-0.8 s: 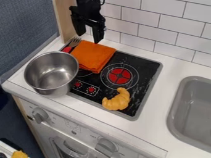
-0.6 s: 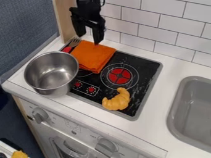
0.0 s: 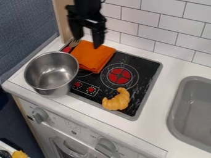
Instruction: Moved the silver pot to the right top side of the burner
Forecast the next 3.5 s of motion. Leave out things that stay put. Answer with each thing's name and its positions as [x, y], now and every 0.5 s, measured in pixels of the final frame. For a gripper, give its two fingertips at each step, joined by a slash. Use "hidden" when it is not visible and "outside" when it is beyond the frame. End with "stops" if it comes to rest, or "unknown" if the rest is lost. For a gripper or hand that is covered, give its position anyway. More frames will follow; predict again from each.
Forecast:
silver pot: [51, 74] [51, 74] [51, 74] [51, 73] [57, 61] [115, 41] [134, 53] [137, 57]
black robot gripper: [78, 39]/[97, 48] [59, 65]/[77, 75] [63, 86]/[77, 98] [65, 88]/[70, 92] [75, 74]/[78, 77] [129, 57]/[132, 59] [144, 68]/[148, 71] [145, 74]/[148, 76]

